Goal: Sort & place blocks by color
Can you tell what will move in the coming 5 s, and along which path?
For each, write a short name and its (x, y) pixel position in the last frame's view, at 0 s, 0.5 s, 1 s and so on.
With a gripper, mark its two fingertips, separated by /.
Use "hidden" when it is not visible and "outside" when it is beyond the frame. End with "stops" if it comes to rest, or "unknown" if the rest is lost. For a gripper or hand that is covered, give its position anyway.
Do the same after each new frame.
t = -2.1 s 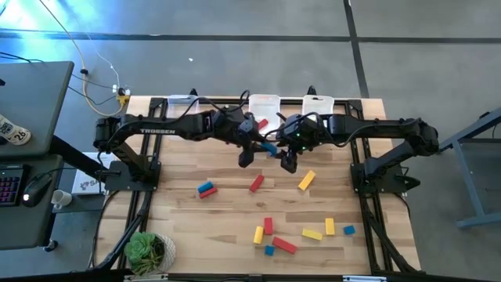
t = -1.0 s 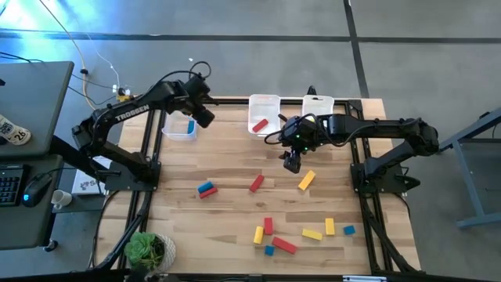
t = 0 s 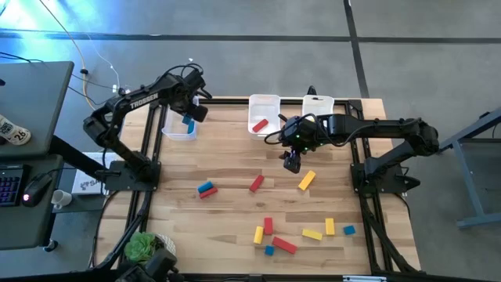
long yellow block: (307, 180) (307, 180) (307, 180) hidden hidden hidden hidden hidden hidden hidden (319, 127)
robot's left gripper: (184, 113)/(189, 115) (182, 112)/(190, 116) (190, 109)/(198, 113) (204, 106)/(211, 111) (208, 109)/(216, 114) (210, 108)/(218, 113) (210, 108)/(218, 113) (212, 109)/(219, 115) (219, 119)/(224, 126) (223, 128)/(227, 136) (221, 136)/(225, 145)
robot's right gripper: (280, 158)/(283, 147) (286, 162)/(287, 151) (301, 178)/(298, 167) (308, 188)/(301, 179) (310, 189)/(303, 180) (309, 187)/(304, 177) (309, 186)/(306, 180) (299, 174)/(299, 170) (298, 134)/(300, 130) (318, 115)/(322, 113) (317, 125)/(321, 122)

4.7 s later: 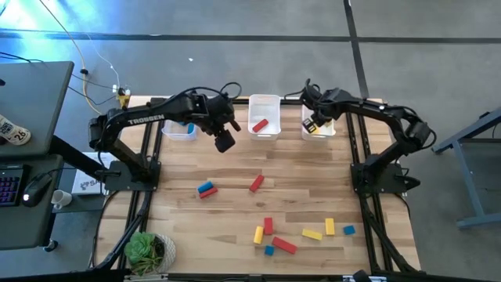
blue block: (205, 187) (205, 187) (205, 187) (205, 187) hidden hidden (205, 186) (205, 184) (214, 176) (236, 158) (249, 134)
red block: (208, 193) (208, 193) (208, 193) (208, 193) (208, 193) (208, 193) (211, 198) (217, 209) (218, 215) stops
robot's left gripper: (223, 130)/(228, 138) (217, 141)/(221, 149) (210, 154)/(215, 162) (201, 169)/(206, 177) (200, 179)/(204, 187) (205, 180)/(209, 188) (203, 182)/(207, 190) (203, 178)/(207, 186) (207, 179)/(208, 183) (234, 163)/(236, 167) (251, 133)/(253, 137)
robot's right gripper: (319, 120)/(323, 117) (316, 125)/(323, 121) (310, 123)/(318, 117) (307, 116)/(314, 110) (306, 115)/(314, 109) (306, 116)/(314, 110) (307, 117)/(315, 111) (307, 118)/(314, 112) (306, 120)/(313, 114) (302, 124)/(309, 119) (299, 125)/(307, 120)

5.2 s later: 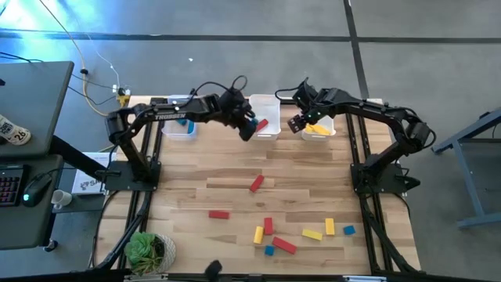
blue block: (252, 122) hidden hidden hidden hidden (186, 125) stops
robot's left gripper: (252, 124)/(254, 127) (231, 108)/(233, 110) (199, 100)/(203, 102) (182, 106)/(186, 108) (179, 109)/(185, 112) (183, 112)/(191, 117) (191, 118)/(199, 124) (200, 131)/(208, 137) (204, 134)/(211, 140) stops
robot's right gripper: (297, 125)/(305, 120) (291, 130)/(298, 125) (287, 135)/(295, 130) (283, 149)/(290, 143) (274, 157)/(279, 150) (264, 157)/(265, 147) (259, 167)/(255, 157) (259, 180)/(253, 171) (259, 185)/(253, 177) (260, 187)/(253, 178) (260, 186)/(257, 182)

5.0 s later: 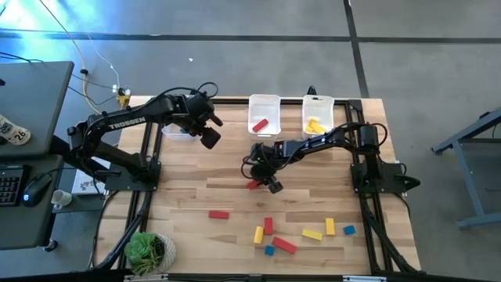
red block: (255, 183) (254, 174) hidden hidden (261, 103) (263, 107) (264, 110) stops
robot's left gripper: (206, 132)/(213, 138) (206, 132)/(212, 138) (208, 130)/(214, 137) (209, 129)/(214, 137) (219, 118)/(225, 126) (227, 107)/(232, 116) (227, 106)/(233, 115) (227, 107)/(232, 116) (222, 111)/(227, 119) (216, 116)/(221, 125) (216, 117)/(222, 126)
robot's right gripper: (260, 186)/(257, 182) (257, 180)/(256, 177) (248, 153)/(249, 149) (255, 118)/(257, 114) (261, 110)/(264, 108) (264, 115)/(266, 113) (263, 115)/(269, 111) (260, 120)/(265, 115) (262, 140)/(268, 135) (265, 170)/(270, 163) (283, 197)/(285, 188)

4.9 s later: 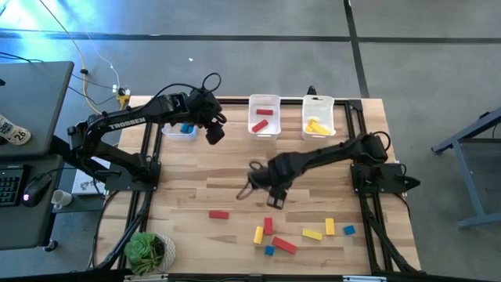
robot's left gripper: (217, 117)/(222, 126) (216, 118)/(221, 126) (214, 119)/(221, 127) (214, 123)/(220, 130) (216, 128)/(222, 136) stops
robot's right gripper: (279, 192)/(282, 183) (291, 209)/(293, 199) (301, 226)/(303, 216) (308, 234)/(309, 223) (317, 245)/(319, 234) (328, 232)/(330, 221) (329, 234)/(331, 224) (321, 241)/(322, 231) (314, 240)/(315, 231) (316, 240)/(318, 232) (314, 235)/(315, 232)

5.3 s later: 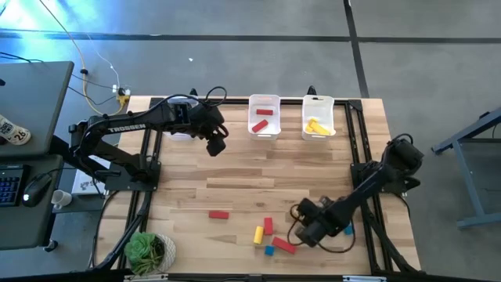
yellow block: hidden (298, 186) hidden hidden hidden hidden hidden (315, 126) (315, 126) hidden hidden
robot's left gripper: (218, 129)/(223, 138) (225, 123)/(229, 133) (226, 123)/(229, 133) (227, 120)/(230, 130) (233, 114)/(237, 124) (233, 113)/(238, 123) (231, 116)/(235, 126) (224, 134)/(226, 145) (224, 161)/(224, 172) (223, 189)/(221, 201) (222, 204)/(221, 215)
robot's right gripper: (306, 222)/(308, 219) (294, 190)/(297, 188) (302, 145)/(305, 144) (310, 113)/(313, 112) (314, 119)/(317, 118) (312, 125)/(316, 123) (310, 120)/(317, 118) (299, 121)/(307, 118) (286, 127)/(294, 124) (283, 136)/(290, 132) (282, 142)/(288, 137)

